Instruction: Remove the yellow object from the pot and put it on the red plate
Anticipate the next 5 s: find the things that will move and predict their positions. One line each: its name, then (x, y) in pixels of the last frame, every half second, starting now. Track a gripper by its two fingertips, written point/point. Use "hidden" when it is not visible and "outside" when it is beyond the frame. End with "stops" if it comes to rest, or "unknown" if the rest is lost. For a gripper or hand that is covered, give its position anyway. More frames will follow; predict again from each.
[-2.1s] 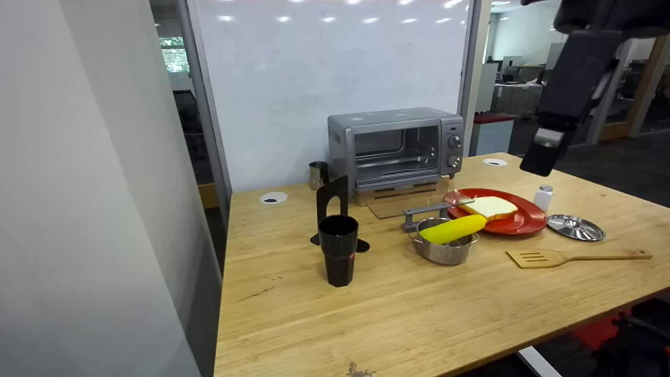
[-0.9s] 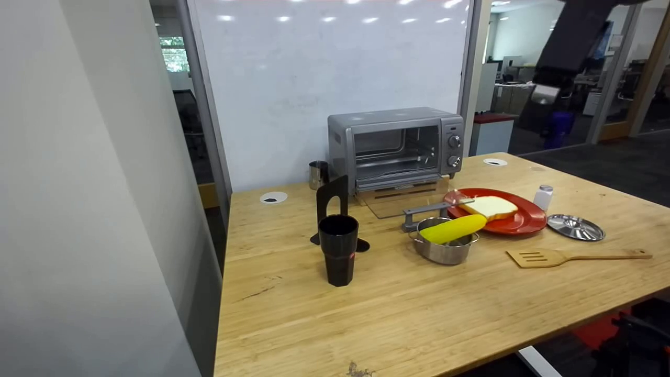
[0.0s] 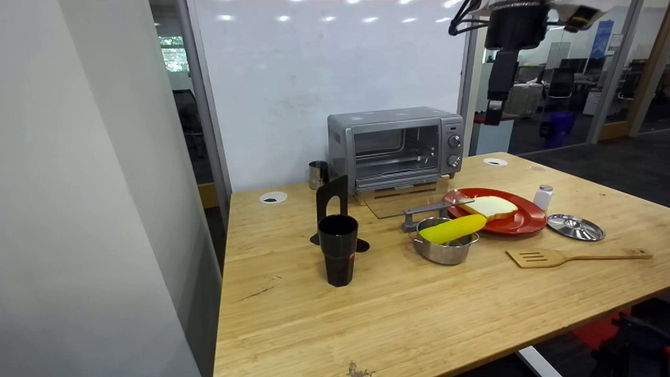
gripper: (494, 119)/(491, 125) (472, 145)/(473, 157) (460, 153)/(462, 167) (455, 156)/(459, 170) (449, 181)/(457, 195) (442, 196)/(451, 211) (443, 204)/(453, 219) (446, 211)/(457, 227) (448, 217)/(459, 233) (452, 225)/(462, 239) (455, 231)/(461, 239)

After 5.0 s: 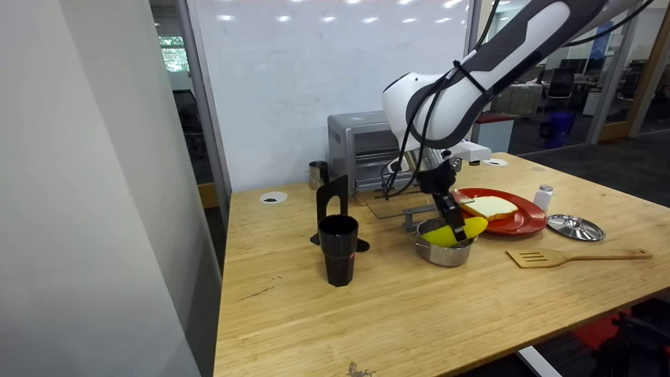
yellow toy corn cob: (454, 231) (460, 211) (482, 187) (509, 169) (520, 168) (523, 174) (524, 181) (524, 191) (519, 197) (510, 199) (504, 203)
gripper: (455, 231)/(461, 239) (455, 211)/(462, 218) (487, 177)/(496, 185) (512, 160)/(520, 167) (529, 170)/(538, 174) (527, 176)/(535, 180) (525, 178)/(534, 182) (530, 191)/(540, 196) (516, 197)/(525, 204) (509, 199)/(517, 207) (505, 197)/(513, 205)

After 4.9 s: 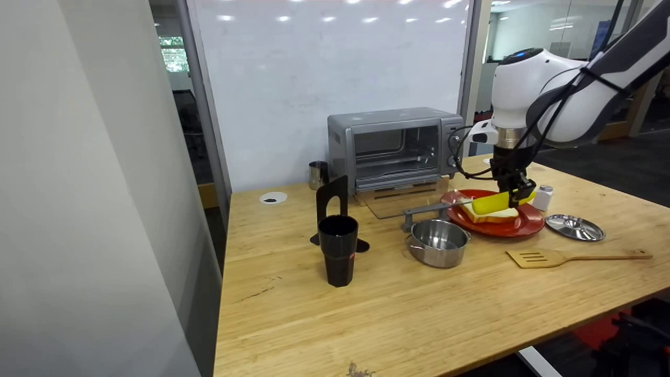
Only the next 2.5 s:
yellow toy corn cob: (504, 201) (506, 208) (508, 214) stops
gripper: (504, 197)/(512, 205) (511, 203)/(520, 212) (513, 204)/(526, 219) (513, 189)/(531, 211) (521, 159)/(529, 176) (544, 121)/(535, 128)

